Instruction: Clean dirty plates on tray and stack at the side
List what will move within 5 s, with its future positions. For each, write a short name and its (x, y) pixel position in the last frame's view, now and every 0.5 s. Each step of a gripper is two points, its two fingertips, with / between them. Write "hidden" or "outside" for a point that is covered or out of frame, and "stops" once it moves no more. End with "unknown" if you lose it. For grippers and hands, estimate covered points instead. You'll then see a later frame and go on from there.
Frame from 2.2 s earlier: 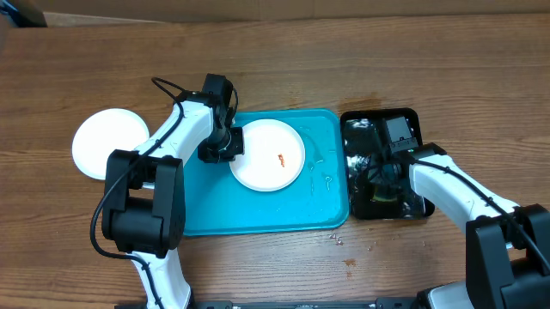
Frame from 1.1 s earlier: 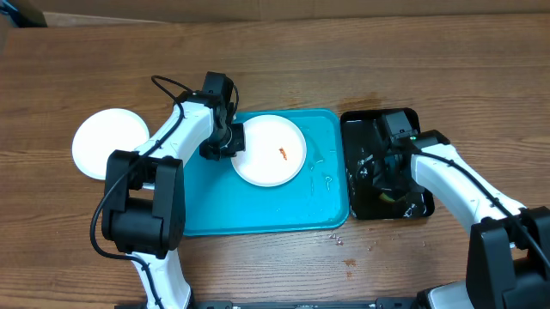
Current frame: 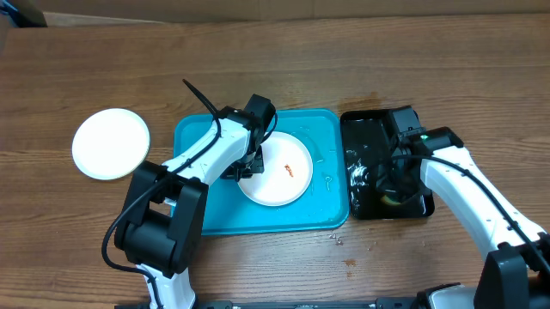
green and yellow sponge: (393, 192) (395, 185) (393, 181) (390, 178) (366, 164) (302, 142) (295, 163) stops
robot's left gripper: (233, 174)/(238, 174) (232, 170)/(244, 170) (234, 167)/(243, 166) (243, 168)/(244, 168) stops
robot's right gripper: (398, 188)/(398, 188) (400, 178)/(400, 178) (393, 175)/(396, 175) (395, 175)/(395, 175) (376, 150)/(376, 150) (302, 160)/(303, 160) (302, 162)/(307, 160) (300, 164)/(309, 160) (300, 164)/(312, 159) (299, 165)/(313, 160) (294, 166)/(308, 160)

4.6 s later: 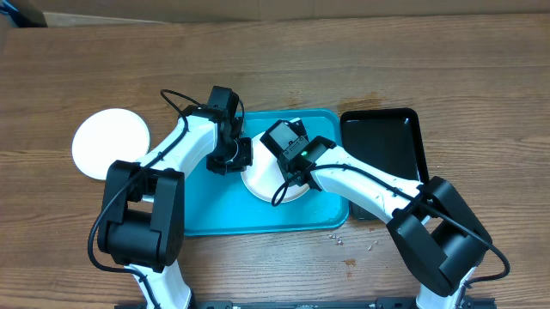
green and yellow sponge: (295, 166) (295, 168) (296, 170) (297, 172) (295, 172) (286, 154) (297, 131) (337, 153) (378, 175) (394, 185) (394, 183)
robot's right gripper: (300, 166)/(314, 161) (293, 165)/(305, 160) (304, 166)/(305, 166) (301, 169)/(302, 169) (291, 169)/(291, 169) (288, 156)/(288, 156) (300, 134)/(300, 134) (366, 160)/(366, 160) (388, 173)/(405, 177) (387, 184)/(400, 187) (382, 151)/(415, 158)

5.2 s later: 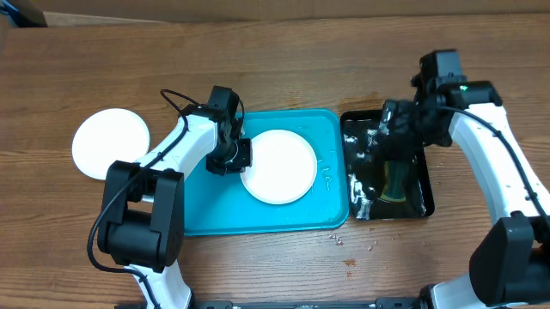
white plate with red smear: (278, 167) (289, 136) (309, 109) (356, 111) (375, 111) (375, 106) (371, 100) (377, 100) (364, 102) (266, 103) (142, 116)
robot's left gripper: (242, 170)/(242, 170) (238, 147)/(238, 147) (270, 109)/(270, 109) (320, 103)/(321, 103) (345, 99)/(345, 99) (348, 87)/(348, 88) (340, 88)/(340, 88) (354, 88)/(354, 88) (340, 86)/(340, 86) (222, 94)/(222, 94) (92, 139)/(92, 139)
robot's right gripper: (387, 126)/(429, 135) (430, 124)/(473, 141) stops

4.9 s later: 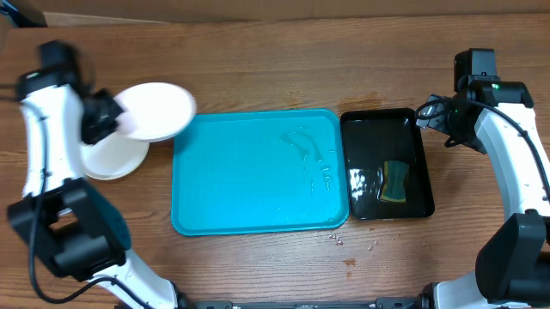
white plate with red smear: (153, 112) (100, 133) (106, 139) (110, 143) stops
robot's left gripper: (111, 131)/(111, 131) (71, 160)/(71, 160) (79, 167)/(99, 136) (122, 125)/(146, 98) (129, 122)/(153, 96) stops
robot's right gripper: (430, 124)/(473, 141) (430, 124)/(473, 141) (430, 124)/(473, 141) (430, 124)/(473, 141) (430, 124)/(473, 141) (431, 112)/(476, 131) (479, 132)/(536, 153) outside (485, 181)/(534, 184) (436, 165)/(480, 165) (419, 167)/(460, 167)

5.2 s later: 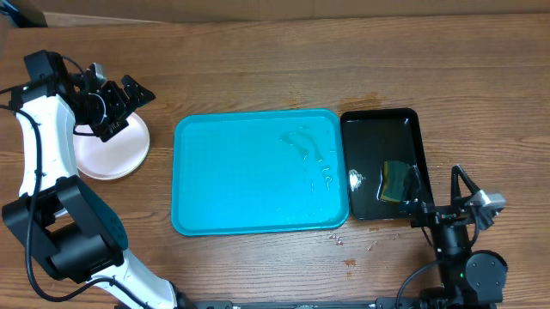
robot's left gripper: (129, 122)/(153, 96) (129, 122)/(153, 96) (129, 122)/(153, 96) (129, 122)/(153, 96) (129, 122)/(153, 96) (135, 120)/(159, 95) (167, 87)/(209, 77) (128, 130)/(188, 136) (151, 177)/(203, 188) (123, 167)/(174, 171) (145, 177)/(187, 171)
robot's right gripper: (414, 168)/(454, 168) (390, 180)/(433, 172) (388, 182)/(435, 169) (397, 177)/(443, 172) stops

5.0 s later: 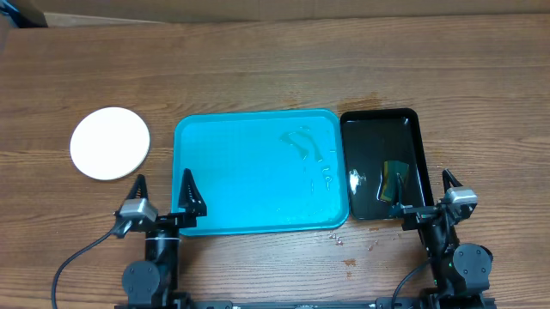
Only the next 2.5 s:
robot's left gripper: (145, 177)/(187, 171) (156, 182)/(201, 181) stops

